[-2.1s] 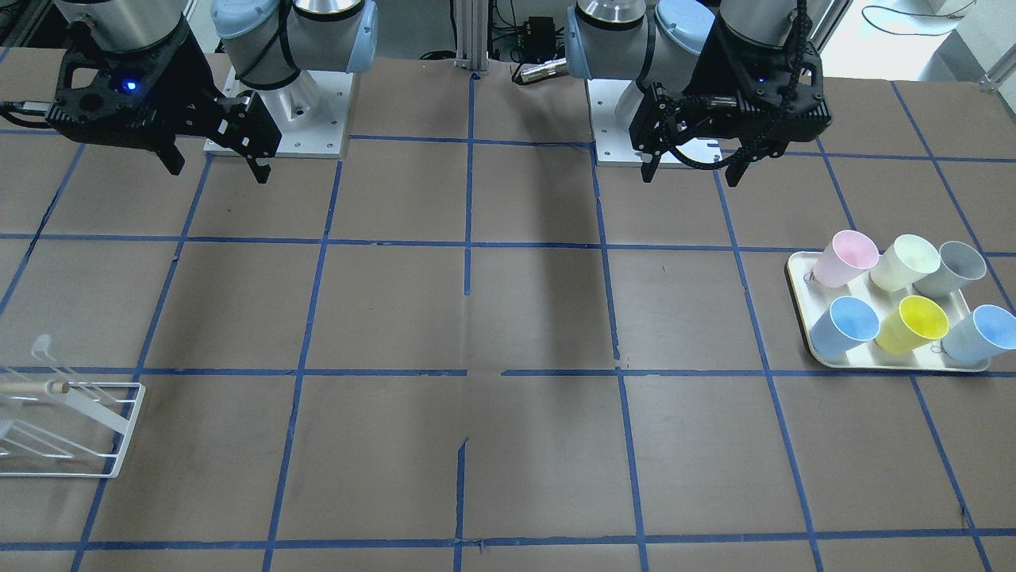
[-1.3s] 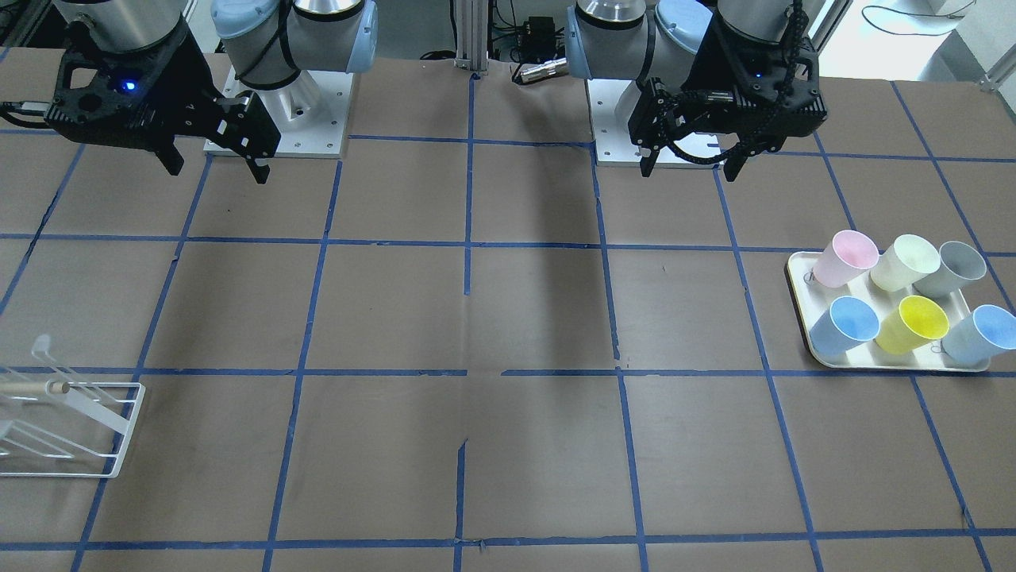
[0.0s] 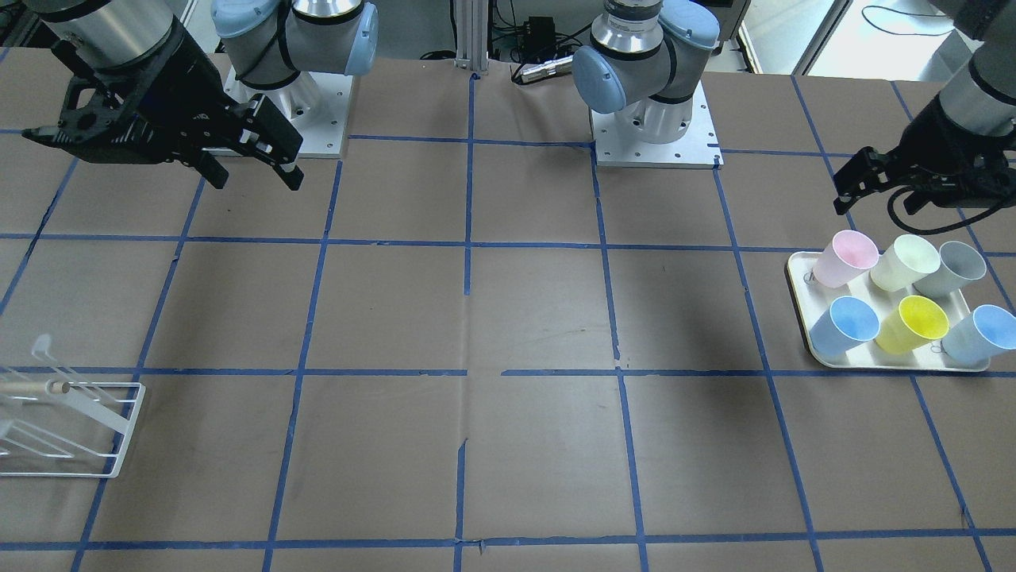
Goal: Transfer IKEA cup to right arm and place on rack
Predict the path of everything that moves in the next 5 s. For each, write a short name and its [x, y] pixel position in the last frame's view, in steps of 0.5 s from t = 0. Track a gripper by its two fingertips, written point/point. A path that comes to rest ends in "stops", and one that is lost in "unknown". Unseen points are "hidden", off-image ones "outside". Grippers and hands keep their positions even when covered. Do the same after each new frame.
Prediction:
pale grey plastic cup: [951, 268] [951, 268] [951, 268] [951, 268] [952, 268] [967, 260] [981, 251] [934, 230] [841, 198] [747, 169] [638, 170]
robot's left gripper: [903, 210]/[838, 210] [968, 225]/[910, 222] [997, 253]/[944, 248] [1008, 269]/[959, 263] [1003, 274]/[959, 268] [980, 275]/[971, 274] [999, 265]/[997, 265] outside [918, 207]/[917, 206] [762, 191]/[762, 188] [640, 193]/[640, 191]
robot's right gripper: [295, 184]/[228, 182] [349, 176]/[294, 187] [397, 161]/[355, 187] [421, 143]/[388, 183] [434, 145]/[415, 184] [437, 147]/[422, 184] [437, 153]/[424, 189] [439, 154]/[430, 189] [438, 167]/[436, 200] [447, 168]/[445, 206] [466, 178]/[464, 213]

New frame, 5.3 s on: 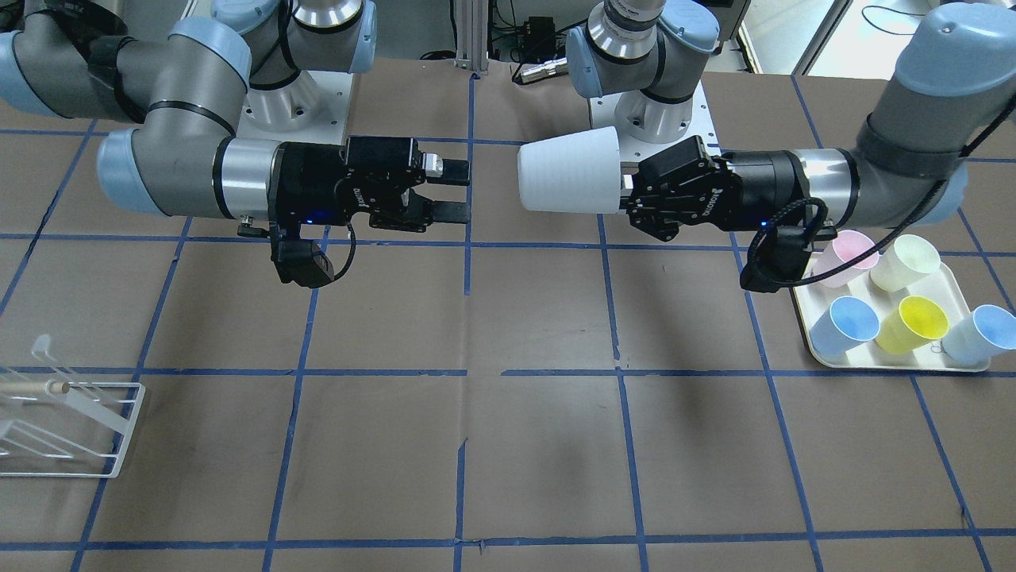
pale grey plastic cup: [570, 172] [540, 184] [529, 180] [518, 180] [506, 182] [496, 185] [489, 190] [449, 210] [385, 241] [318, 261] [220, 268]
robot's left gripper: [588, 195]/[588, 193] [552, 205]/[553, 203] [544, 199]/[544, 198] [521, 194]/[521, 192] [515, 185]/[515, 182] [527, 193]/[535, 152] [536, 196]/[547, 148] [584, 158]/[598, 105] [610, 126]/[606, 73] [650, 147]/[600, 125] [647, 166]/[576, 166]
robot's right gripper: [468, 174]/[468, 210] [472, 157]/[477, 194] [478, 160]/[484, 194] [501, 154]/[502, 186] [504, 158]/[505, 183] [503, 160]/[504, 181] [498, 161]/[499, 183] [448, 190]/[455, 208] [402, 223]/[386, 240] [346, 251]/[312, 258] [257, 263]/[209, 264]

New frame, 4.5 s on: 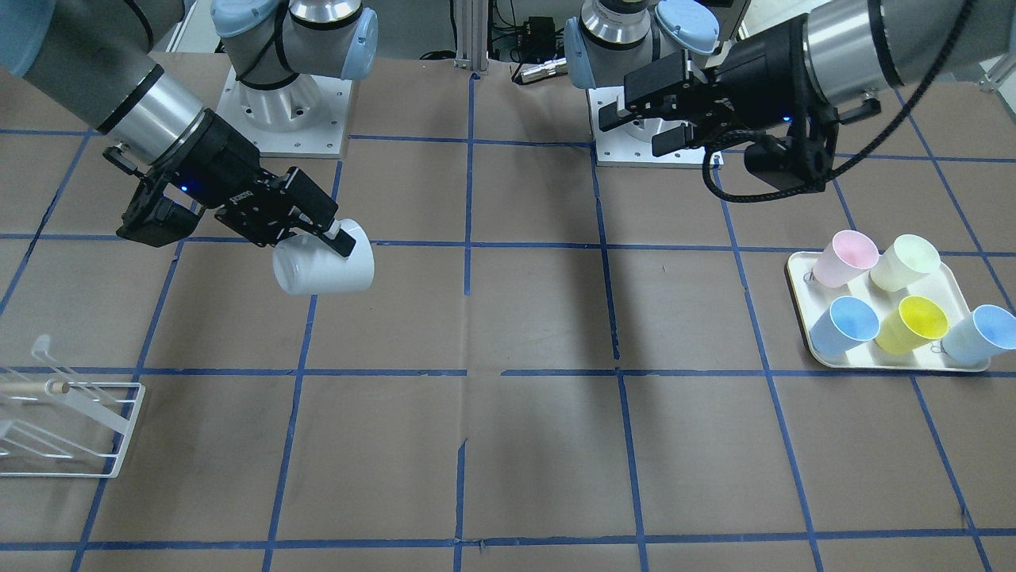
pale grey plastic cup: [324, 261] [226, 268] [136, 278] [47, 289] [17, 302] [19, 318] [20, 333] [26, 335] [32, 335] [38, 335] [53, 343]
robot's left gripper: [649, 146]/[602, 123] [647, 165]/[576, 165] [663, 194]/[587, 194] [665, 207]/[586, 202] [681, 202]/[602, 199] [686, 187]/[609, 186] [688, 184]/[610, 182] [688, 184]/[610, 182] [688, 187]/[610, 183] [690, 190]/[612, 184] [709, 191]/[631, 188]
robot's right gripper: [349, 249]/[317, 257] [264, 263]/[216, 265] [142, 265]/[90, 258] [41, 276]/outside [50, 301]/[0, 280] [44, 331]/outside [49, 337]/[1, 317] [74, 336]/[28, 317] [85, 337]/[40, 319] [84, 340]/[39, 322] [87, 339]/[30, 317]

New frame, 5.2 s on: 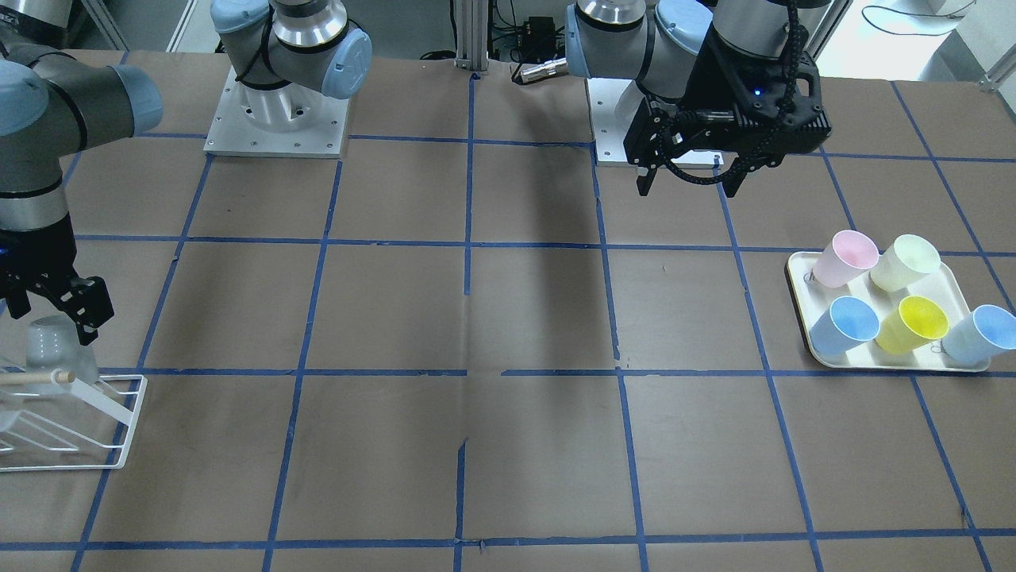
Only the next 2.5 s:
robot's right gripper: [85, 339]/[23, 314] [58, 311]/outside [83, 234]/[15, 213] [155, 192]/[81, 179] [261, 165]/[184, 153] [279, 152]/[204, 143]

